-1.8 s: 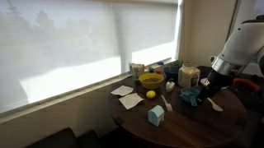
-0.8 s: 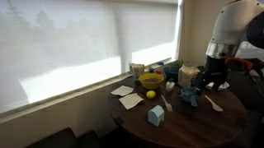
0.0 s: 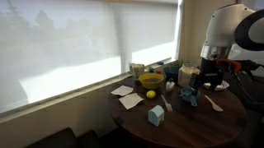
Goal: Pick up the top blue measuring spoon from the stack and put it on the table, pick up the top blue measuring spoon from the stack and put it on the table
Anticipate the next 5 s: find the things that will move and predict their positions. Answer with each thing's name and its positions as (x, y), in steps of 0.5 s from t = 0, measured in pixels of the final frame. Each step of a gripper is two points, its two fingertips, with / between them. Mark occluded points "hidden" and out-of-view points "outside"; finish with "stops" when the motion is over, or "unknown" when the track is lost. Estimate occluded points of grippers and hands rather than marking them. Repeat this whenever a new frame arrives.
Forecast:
small blue measuring spoon: (188, 93) (188, 93) (188, 93) (188, 93) (188, 93) (187, 93) (185, 94) (184, 94) (183, 93) (181, 92) (181, 90)
medium blue measuring spoon: (189, 94) (189, 94) (189, 94) (189, 94) (189, 94) (188, 94) (186, 94) (185, 93) (183, 92) (181, 91) (180, 90)
large blue measuring spoon: (191, 96) (191, 96) (191, 96) (191, 96) (191, 96) (190, 96) (190, 96) (189, 95) (188, 94) (186, 93) (185, 92)
gripper: (210, 93)/(194, 95) (208, 94)/(190, 94) (206, 94)/(187, 91) (199, 91)/(182, 87) (194, 93)/(180, 88) (192, 94)/(180, 91) (190, 95)/(182, 93) (188, 94)/(183, 93) (186, 93)/(185, 92) (185, 92)/(185, 92) (185, 90)/(184, 90)

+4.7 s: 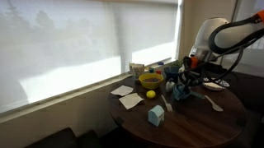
gripper: (185, 91)/(184, 91) (185, 87)/(184, 87) (185, 84)/(183, 83) (191, 88)/(180, 86) (196, 90)/(180, 88) (196, 92)/(181, 92) (196, 94)/(182, 94) (193, 96)/(184, 96) (191, 96)/(186, 96) (190, 95)/(185, 95) (189, 90)/(184, 90)

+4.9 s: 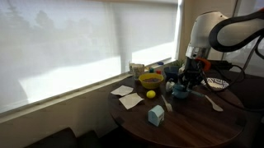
small blue measuring spoon: (182, 88) (185, 87) (187, 95) (188, 102) (190, 109) (192, 117) (194, 125) (195, 127) stops
gripper: (189, 91)/(184, 91) (192, 88)/(187, 87) (200, 100)/(195, 100) (200, 104)/(195, 105) (202, 117)/(199, 119) (202, 124)/(199, 127) (206, 121)/(199, 128) (212, 104)/(201, 113) (213, 103)/(200, 111) (209, 95)/(191, 97) (202, 93)/(183, 92)

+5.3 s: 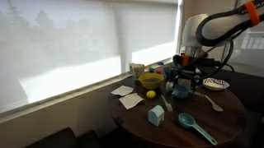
medium blue measuring spoon: (180, 91) (180, 91) (179, 91) (175, 89) (175, 88) (175, 88) (176, 88) (187, 100) (191, 106) (194, 109) (194, 110)
large blue measuring spoon: (184, 92) (184, 92) (184, 92) (179, 90) (178, 90) stops
gripper: (193, 92)/(175, 89) (185, 94)/(169, 90) (179, 96)/(171, 94) (177, 95)/(172, 94) (176, 93)/(171, 92) (180, 91)/(176, 90) (186, 92)/(180, 92) (199, 105)/(194, 106) (206, 112)/(202, 113) (211, 104)/(200, 108) (213, 84)/(199, 88)

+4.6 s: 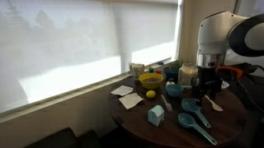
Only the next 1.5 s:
gripper: (211, 100)/(199, 105) (214, 80)/(200, 83) (215, 62)/(201, 64) (221, 59)/(206, 60)

